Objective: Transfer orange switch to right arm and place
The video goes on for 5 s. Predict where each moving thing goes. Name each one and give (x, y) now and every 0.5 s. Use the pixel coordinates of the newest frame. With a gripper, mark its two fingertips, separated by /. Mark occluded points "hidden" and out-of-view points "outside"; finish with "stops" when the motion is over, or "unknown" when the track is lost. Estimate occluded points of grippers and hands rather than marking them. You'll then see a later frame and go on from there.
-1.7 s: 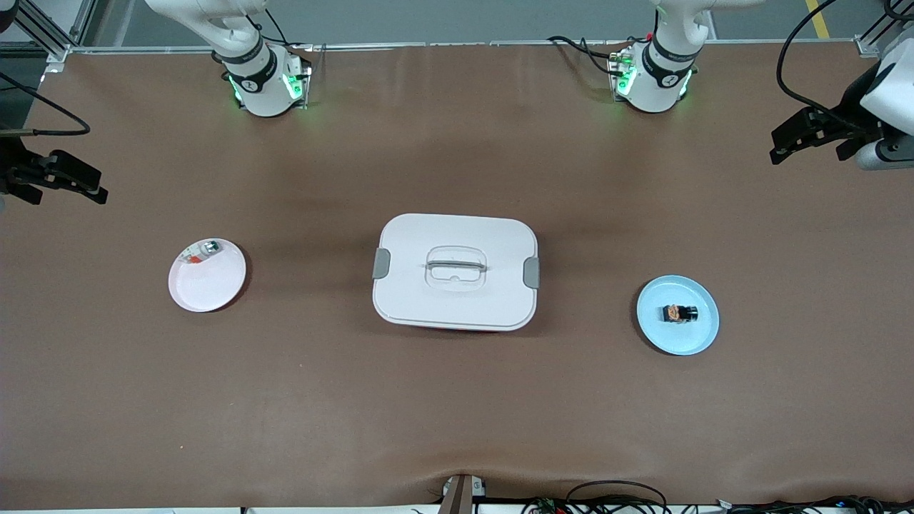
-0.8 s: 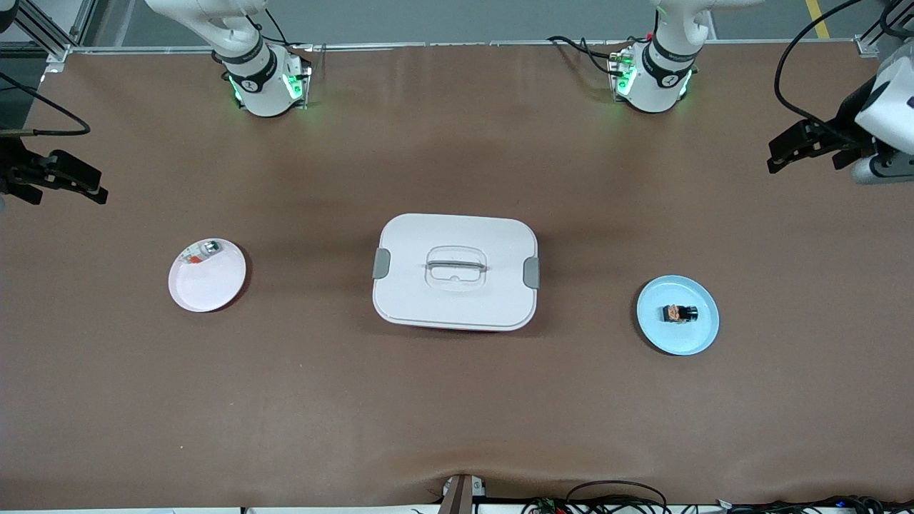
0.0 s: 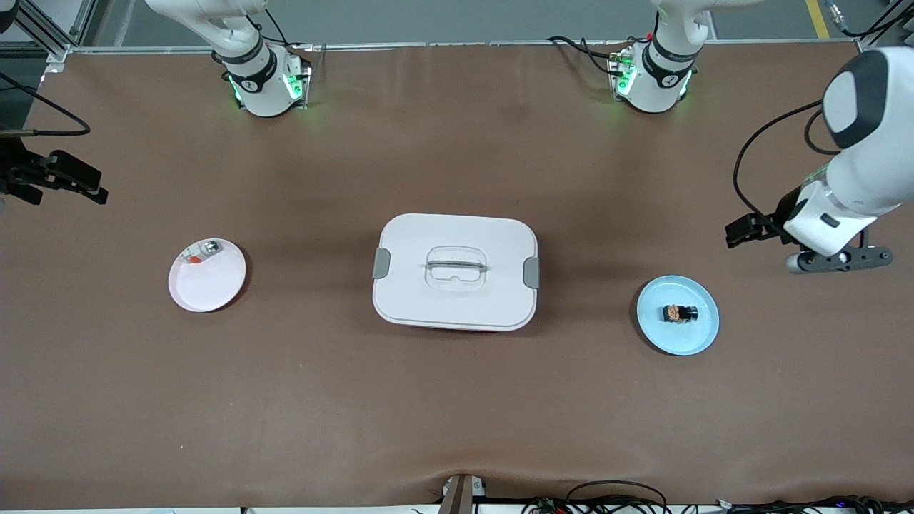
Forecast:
black and orange switch: (680, 313) (680, 313) (680, 313) (680, 313) (680, 313) (680, 313) (680, 313) (680, 313) (679, 312) (666, 308) (623, 302)
robot's left gripper: (731, 244)/(780, 240) (712, 275)/(759, 272) (686, 296)/(729, 295) (671, 308)/(710, 308) (666, 310)/(705, 309) (662, 312)/(699, 311) (661, 313)/(697, 314) (664, 314)/(693, 316) (669, 319)/(698, 320) (657, 310)/(686, 309) (613, 305)/(641, 295)
robot's right gripper: (42, 199)/(103, 198) (42, 199)/(103, 198) (42, 199)/(103, 198) (42, 199)/(103, 198) (42, 199)/(103, 199) (42, 199)/(103, 199) (48, 199)/(109, 198) (67, 194)/(130, 189) (155, 150)/(217, 154) (252, 117)/(309, 119) (337, 122)/(387, 123)

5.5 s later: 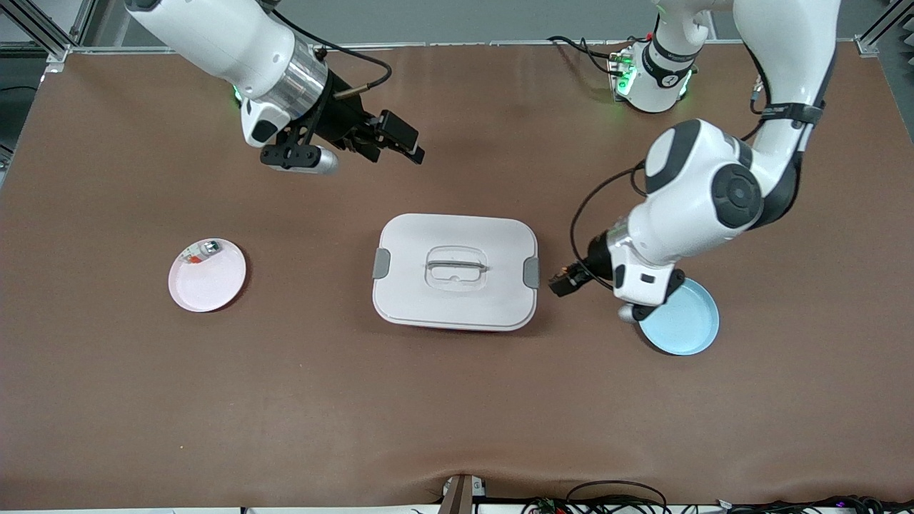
black and orange switch: (561, 283) (508, 255) (463, 235) (446, 231) (434, 225) (429, 222) (427, 220) (427, 220) (427, 220) (427, 220) (418, 212)
robot's left gripper: (551, 287)/(575, 268) (488, 262)/(508, 237) (453, 240)/(470, 212) (436, 238)/(450, 206) (425, 229)/(440, 198) (421, 225)/(437, 195) stops
robot's right gripper: (380, 158)/(421, 159) (393, 184)/(430, 179) (394, 196)/(427, 192) (405, 199)/(437, 193) (405, 206)/(436, 202) (399, 213)/(430, 212) (408, 209)/(440, 207) (413, 209)/(441, 207) (428, 210)/(446, 209) stops

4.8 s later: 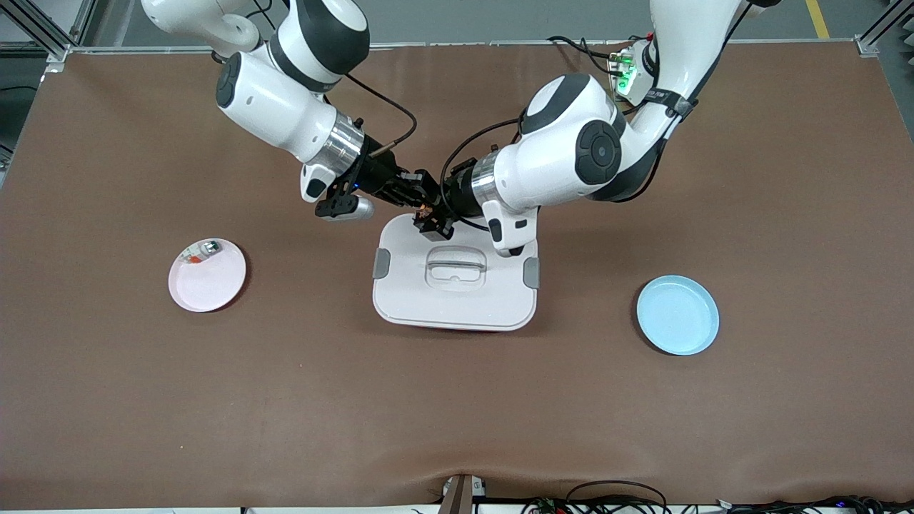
black and orange switch: (427, 220) (409, 204) (390, 189) (304, 157) (235, 169) (196, 204) (173, 232) (183, 244) (197, 256) (206, 264) (213, 267)
robot's left gripper: (417, 224)/(433, 193) (425, 237)/(445, 195) (478, 259)/(500, 219) (574, 286)/(606, 252) (687, 292)/(730, 267) (753, 258)/(809, 242) (775, 230)/(839, 222) (785, 201)/(847, 197) (772, 187)/(834, 185) (772, 185)/(833, 183) (765, 184)/(827, 182)
robot's right gripper: (434, 211)/(446, 210) (433, 212)/(445, 211) (397, 179)/(410, 177) (305, 148)/(322, 141) (226, 166)/(241, 153) (166, 209)/(176, 192) (158, 243)/(164, 227) (168, 251)/(173, 236) (184, 264)/(189, 250) (194, 272)/(198, 259) (202, 272)/(206, 259)

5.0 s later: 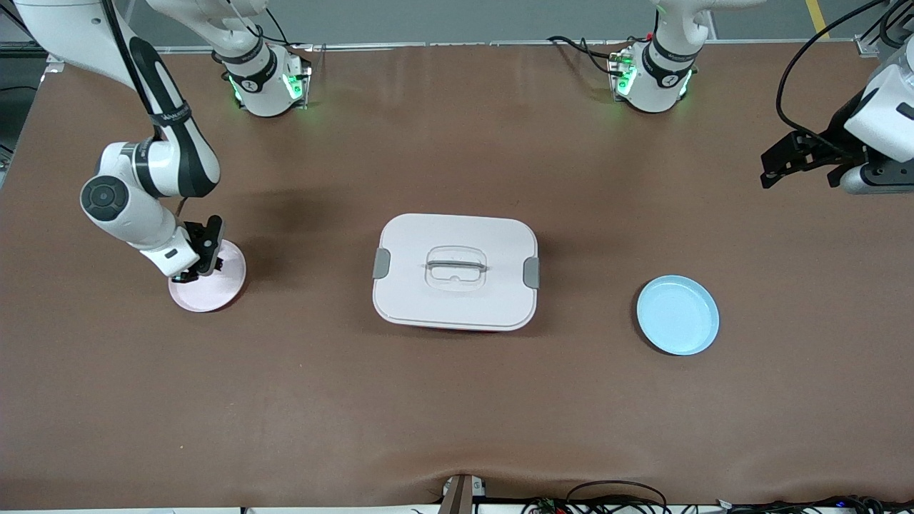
robot's right gripper: (202, 272)/(205, 259) (209, 275)/(212, 262) (210, 277)/(214, 264) (211, 277)/(214, 265) (205, 289)/(212, 259) (195, 297)/(200, 262) (184, 298)/(204, 264) (174, 287)/(215, 274) (158, 274)/(202, 271) (127, 270)/(176, 269) (109, 249)/(160, 249)

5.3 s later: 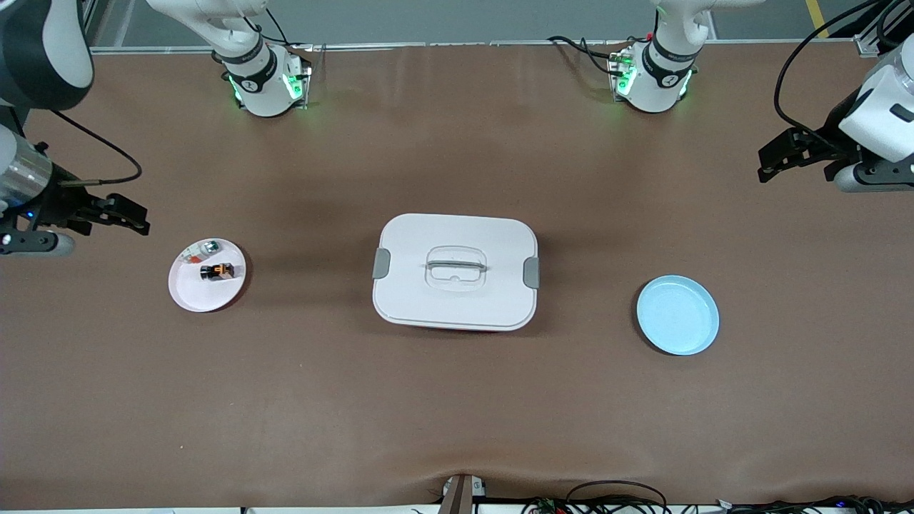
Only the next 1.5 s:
robot's right gripper: (91, 231)/(145, 231) (67, 207)/(124, 207) (48, 169)/(107, 169) (51, 155)/(109, 156)

